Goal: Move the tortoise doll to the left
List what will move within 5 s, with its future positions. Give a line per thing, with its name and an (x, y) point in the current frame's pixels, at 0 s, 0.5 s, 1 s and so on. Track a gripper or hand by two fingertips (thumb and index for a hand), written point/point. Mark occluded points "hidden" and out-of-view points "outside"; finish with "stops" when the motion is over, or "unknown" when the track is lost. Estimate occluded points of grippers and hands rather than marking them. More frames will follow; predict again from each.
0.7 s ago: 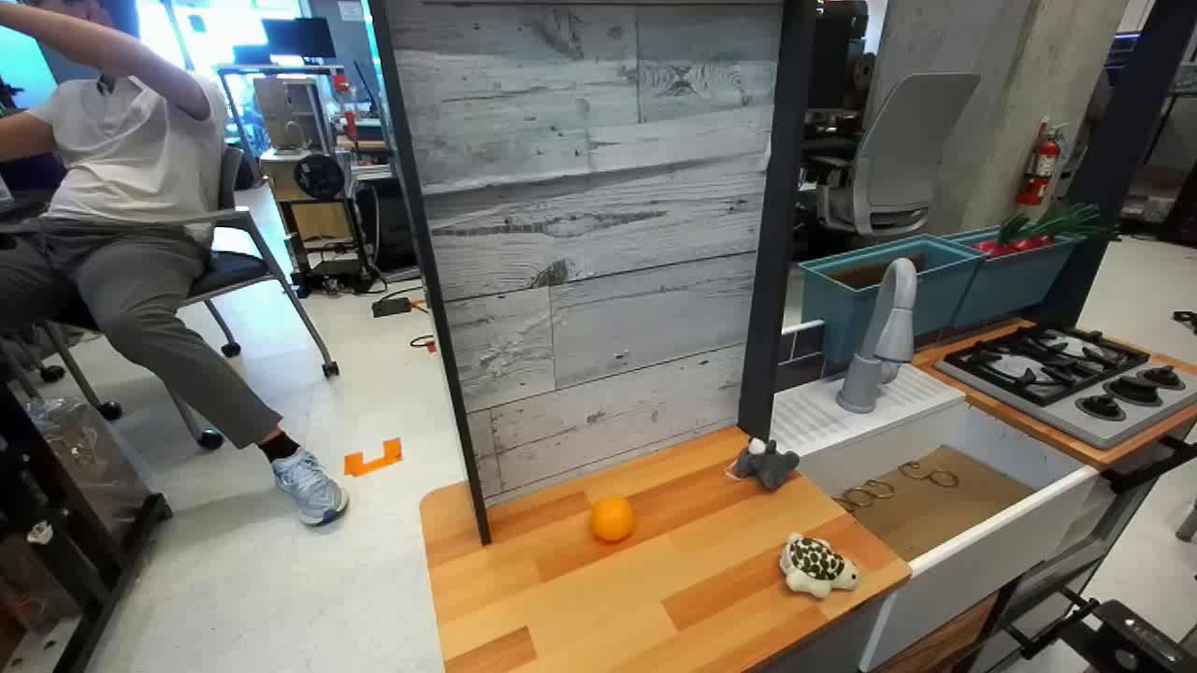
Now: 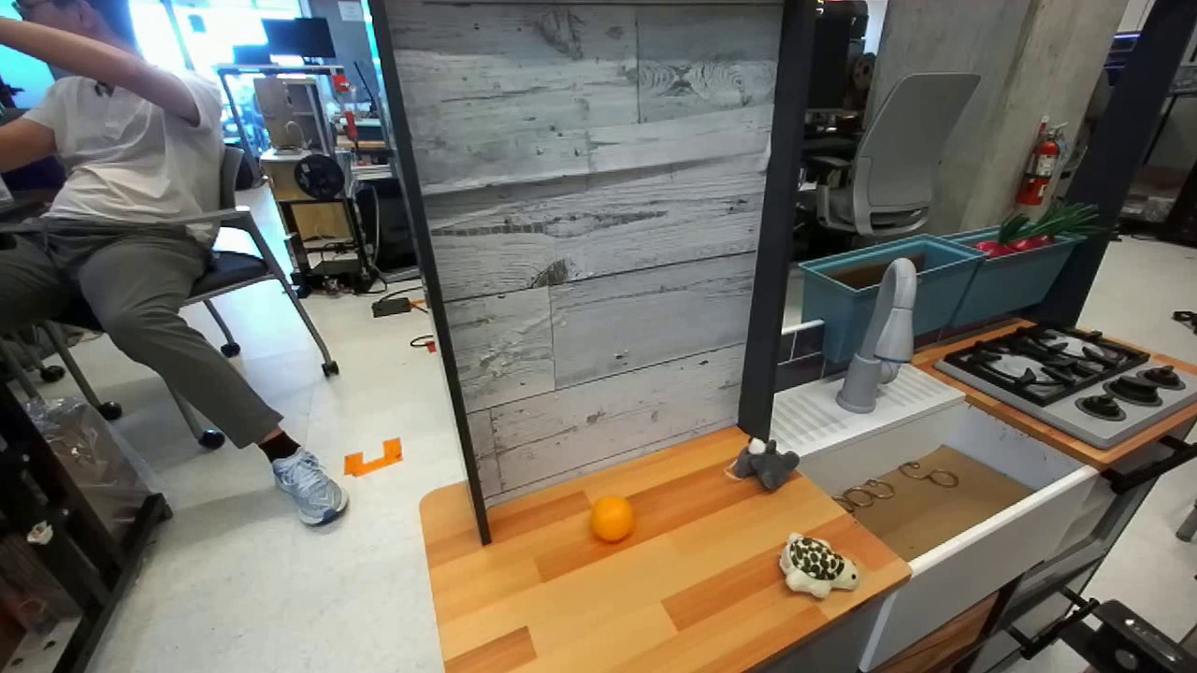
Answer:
tortoise plush doll: (817, 566) (817, 566) (817, 566) (817, 566) (817, 566) (820, 567) (826, 568) (818, 564) (790, 555) (764, 550) (743, 563)
human hand on the left: outside outside (67, 213)/(88, 228) (87, 212)/(108, 227) (120, 211)/(142, 224) (118, 211)/(141, 224) (90, 213)/(113, 226) (62, 216)/(86, 230) (45, 217)/(68, 231) stops
human hand on the right: outside outside (65, 211)/(34, 241) (84, 211)/(60, 236) (116, 209)/(105, 226) (114, 209)/(104, 225) (88, 211)/(78, 227) (60, 213)/(51, 229) (44, 213)/(31, 233) (33, 212)/(16, 235) (37, 207)/(21, 229)
gripper: outside outside (1112, 241)/(1045, 266) (1028, 381)/(949, 422) (951, 479)/(878, 532) (889, 525)/(824, 584) (859, 538)/(798, 600) (839, 548)/(798, 591) (805, 546)/(797, 555) (755, 555)/(750, 562) (720, 567)/(715, 574)

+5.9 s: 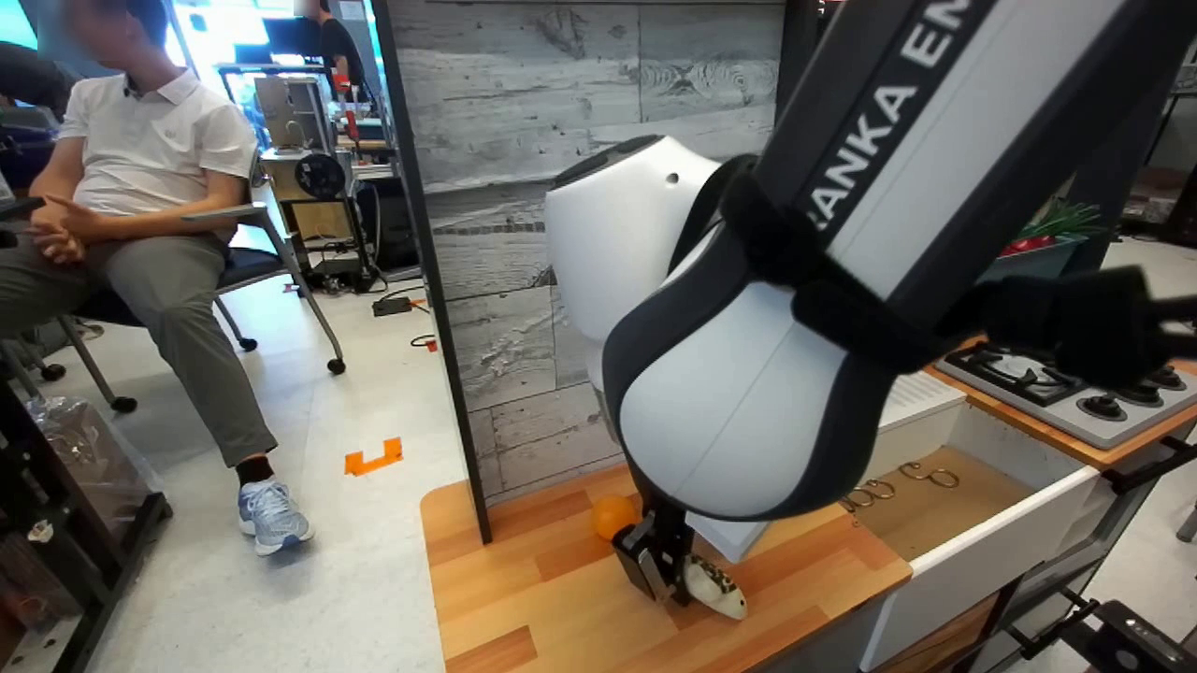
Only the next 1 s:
gripper: (727, 539)/(682, 595) (772, 510)/(715, 589) (834, 433)/(773, 505)

